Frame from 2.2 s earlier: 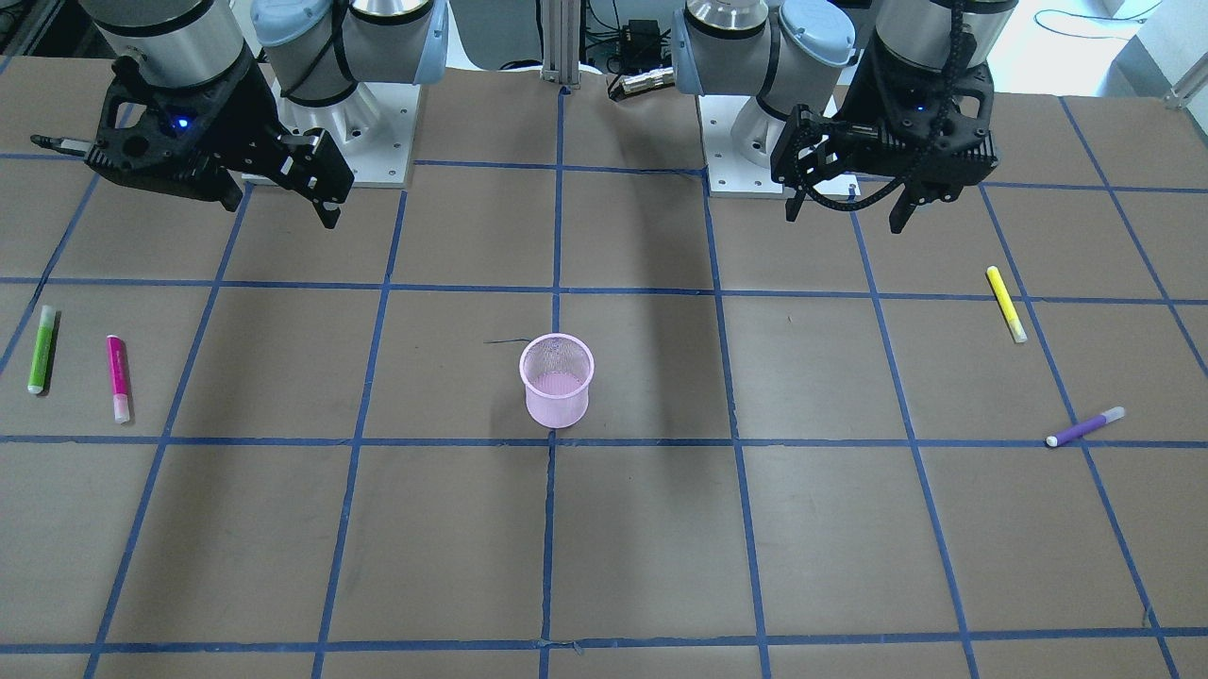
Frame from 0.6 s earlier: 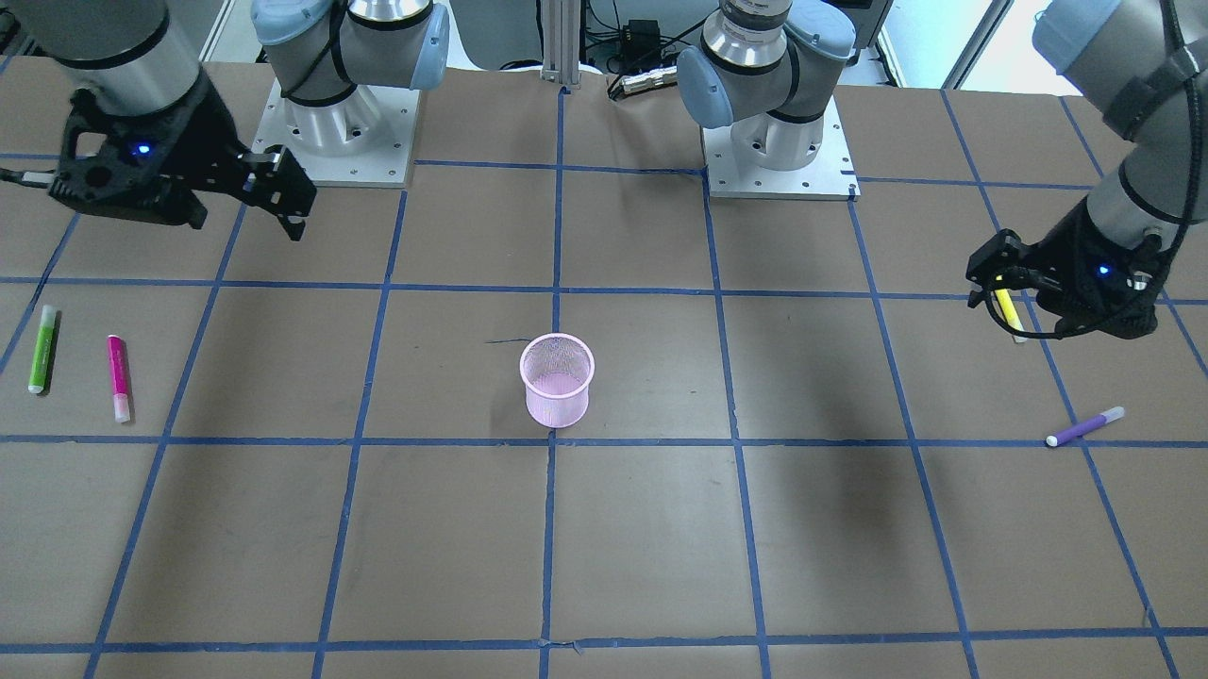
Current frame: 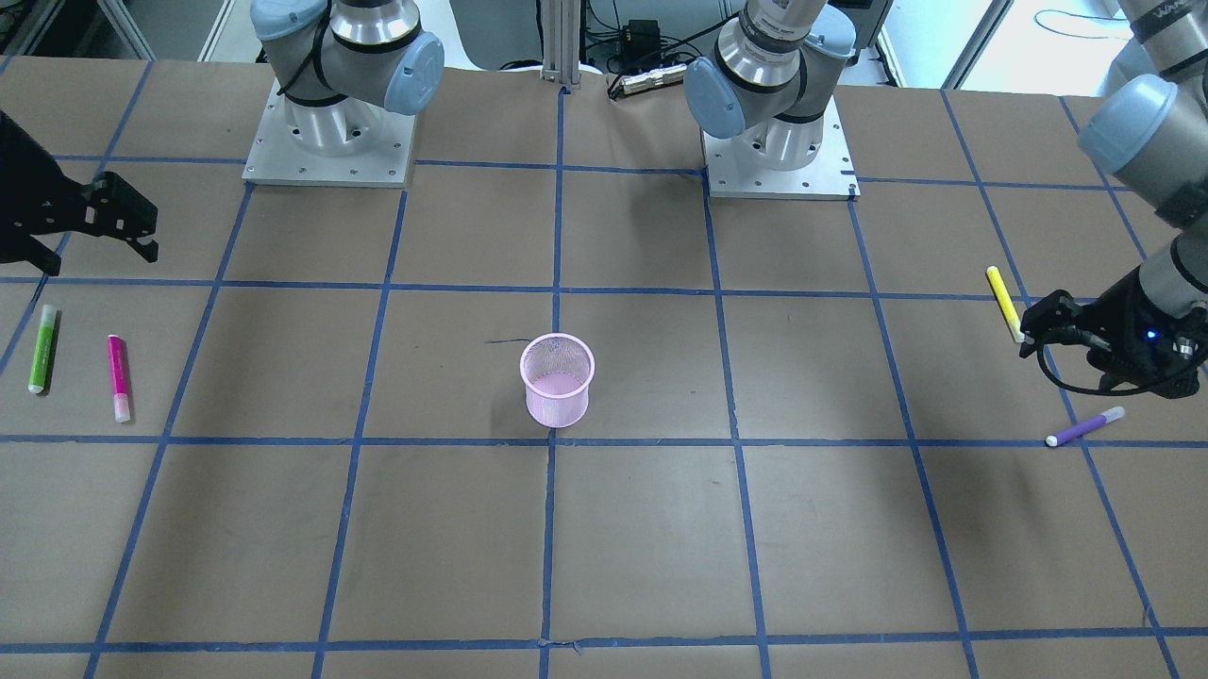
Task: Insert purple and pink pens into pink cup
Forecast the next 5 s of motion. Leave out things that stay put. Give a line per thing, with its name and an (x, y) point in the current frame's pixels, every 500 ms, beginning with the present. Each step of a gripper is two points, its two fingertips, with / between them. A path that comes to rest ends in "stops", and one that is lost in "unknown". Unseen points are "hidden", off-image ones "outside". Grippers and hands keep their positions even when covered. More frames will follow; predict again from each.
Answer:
pink pen: (117, 379) (117, 379) (117, 379) (117, 379) (117, 379) (119, 379) (121, 379) (96, 365) (94, 355) (193, 363) (313, 348)
purple pen: (1085, 426) (1085, 426) (1085, 426) (1085, 426) (1085, 426) (1084, 428) (1084, 430) (1081, 428) (1074, 423) (1045, 411) (1023, 406)
robot's left gripper: (1095, 385)/(1022, 354) (1094, 435)/(1026, 399) (1096, 439)/(1033, 401) (1102, 446)/(1040, 409) (1096, 450)/(1037, 414) (1085, 449)/(1036, 419) (1071, 443)/(1051, 431) (1076, 441)/(1064, 434) (1066, 435)/(1054, 428) (1035, 425)/(1022, 416) (1009, 419)/(996, 410)
robot's right gripper: (152, 257)/(61, 268) (84, 302)/(1, 325) (92, 329)/(13, 358) (125, 339)/(53, 371) (135, 345)/(73, 373) (139, 348)/(88, 372) (124, 357)/(109, 364) (96, 343)/(83, 348) (79, 328)/(65, 335) (171, 329)/(157, 338) (338, 321)/(327, 331)

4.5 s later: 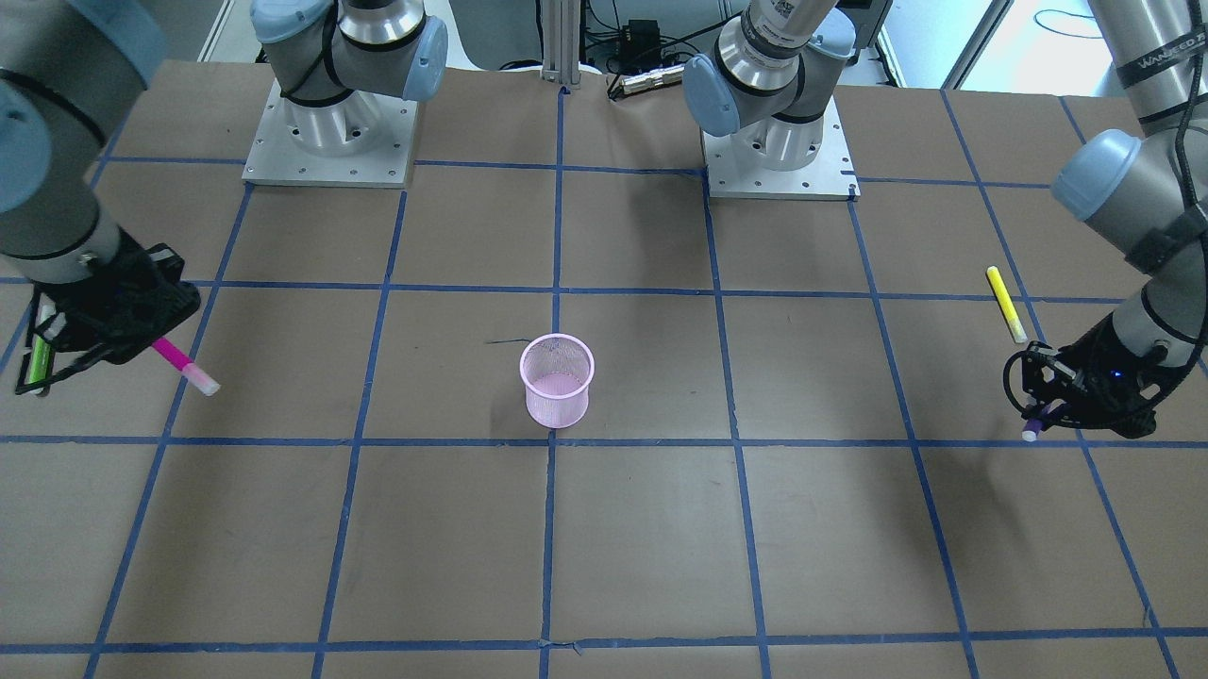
pink pen: (181, 364) (301, 349) (421, 334) (492, 331) (513, 341) (533, 356) (551, 377) stops
purple pen: (1048, 411) (1025, 407) (1002, 402) (984, 401) (969, 403) (963, 404) (963, 404) (841, 394) (701, 383) (626, 366) (584, 346)
robot's left gripper: (1038, 426)/(1025, 417) (1012, 419)/(999, 411) (984, 413)/(971, 405) (968, 415)/(955, 407) (954, 417)/(941, 409) (944, 419)/(931, 411) (945, 419)/(932, 410) (888, 412)/(874, 404) (718, 411)/(703, 405) (593, 388)/(577, 381) (576, 378)/(561, 371)
robot's right gripper: (156, 328)/(142, 338) (324, 323)/(312, 332) (435, 314)/(428, 323) (488, 316)/(484, 326) (499, 325)/(495, 335) (510, 333)/(507, 343) (515, 311)/(499, 363) (391, 293)/(333, 354) (281, 253)/(188, 291) (307, 239)/(218, 246) (317, 235)/(225, 240)

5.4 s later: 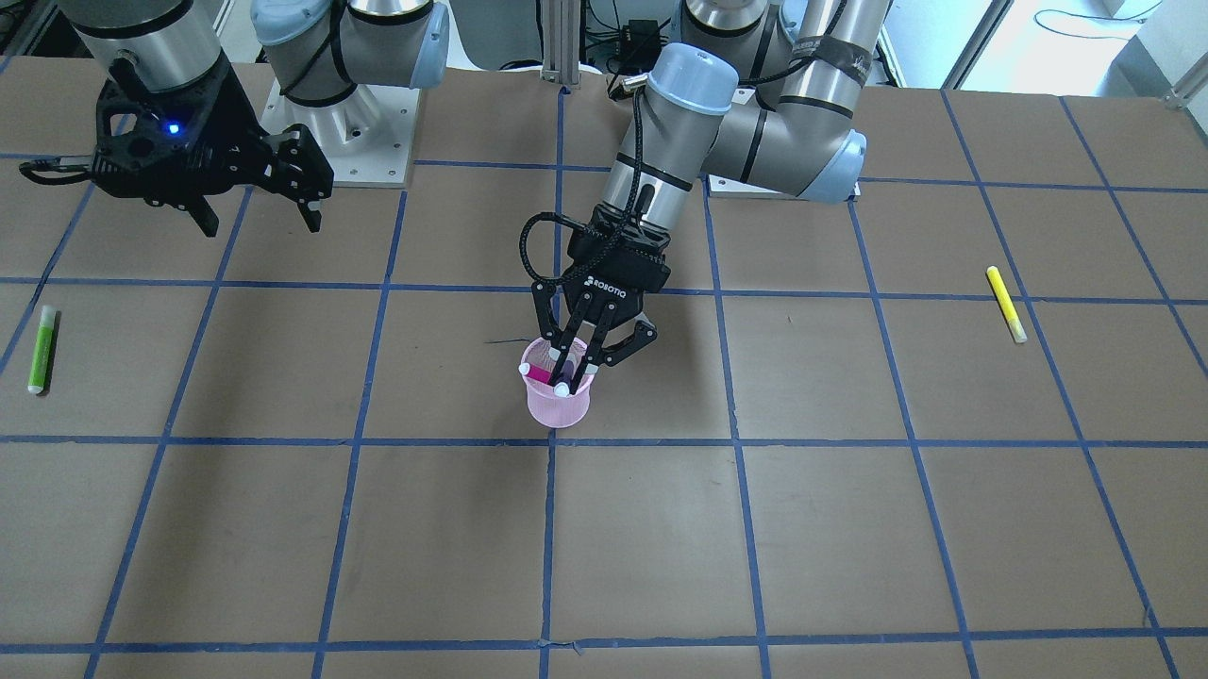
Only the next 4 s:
robot's left gripper: (566, 390)/(552, 384) (562, 398)/(548, 392) (559, 400)/(546, 394) (571, 406)/(538, 392) (591, 408)/(525, 381) (595, 412)/(523, 389) (698, 398)/(616, 389) (835, 316)/(744, 314) (859, 282)/(766, 276)

